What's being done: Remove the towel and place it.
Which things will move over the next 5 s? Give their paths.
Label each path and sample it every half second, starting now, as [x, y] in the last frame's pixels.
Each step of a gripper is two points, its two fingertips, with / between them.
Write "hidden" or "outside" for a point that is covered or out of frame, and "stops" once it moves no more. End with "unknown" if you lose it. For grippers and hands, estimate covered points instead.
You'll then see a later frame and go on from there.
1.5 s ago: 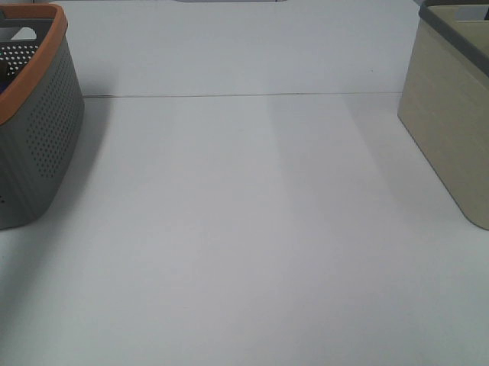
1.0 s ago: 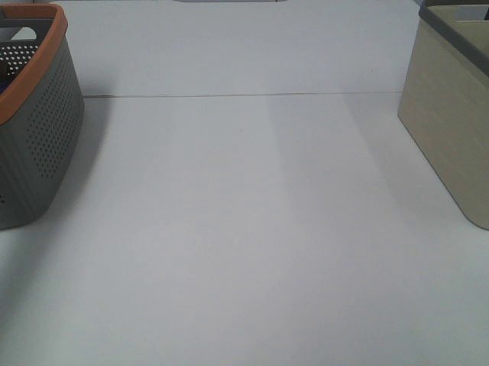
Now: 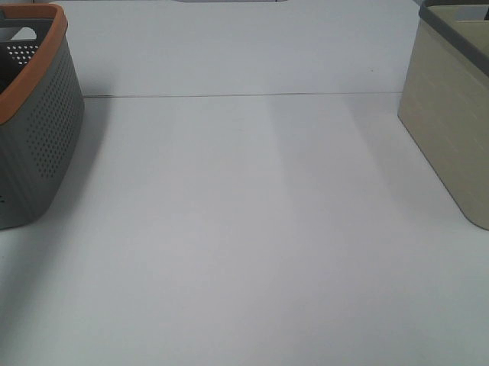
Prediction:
dark gray towel: [3, 70] hidden hidden [57, 29] [132, 36] [227, 51] [233, 73] [238, 94] [241, 107] stops
right gripper: outside outside outside outside outside outside outside outside [308, 184]/[347, 159] [226, 206]/[251, 180] [190, 190]/[214, 168]

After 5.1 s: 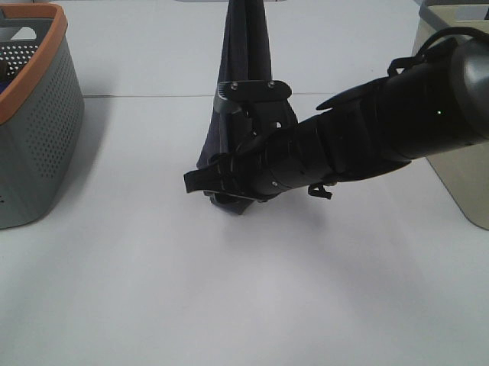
dark gray towel: [241, 107] [241, 107] [241, 107] [241, 106] [240, 105] [239, 103] [255, 87] [261, 70] [251, 57] [242, 44] [247, 81]
right gripper: [186, 183]/[212, 162] [181, 181]/[208, 162] [181, 189]/[211, 171] [195, 192]/[220, 176] [214, 189]/[231, 177] [234, 185]/[241, 178] outside outside outside outside outside

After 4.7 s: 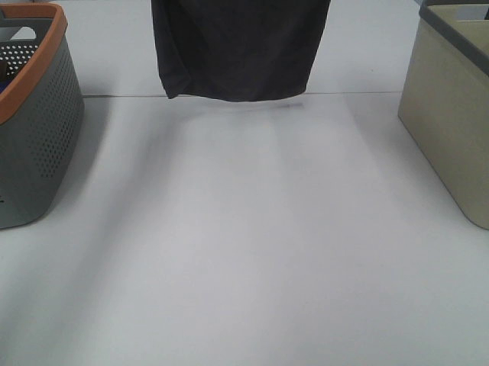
dark gray towel: [238, 40] [252, 101] [261, 143] [260, 160] [252, 179] [248, 187] stops
left gripper: outside outside [179, 128]/[178, 135] [168, 170]/[166, 176] [160, 182]/[153, 178] [163, 147]/[150, 129] outside outside outside outside outside
right gripper: outside outside [355, 194]/[360, 174] [359, 266]/[359, 225] [356, 302]/[345, 259] [363, 257]/[343, 222] [360, 135]/[338, 104] [356, 52]/[338, 25] outside outside outside

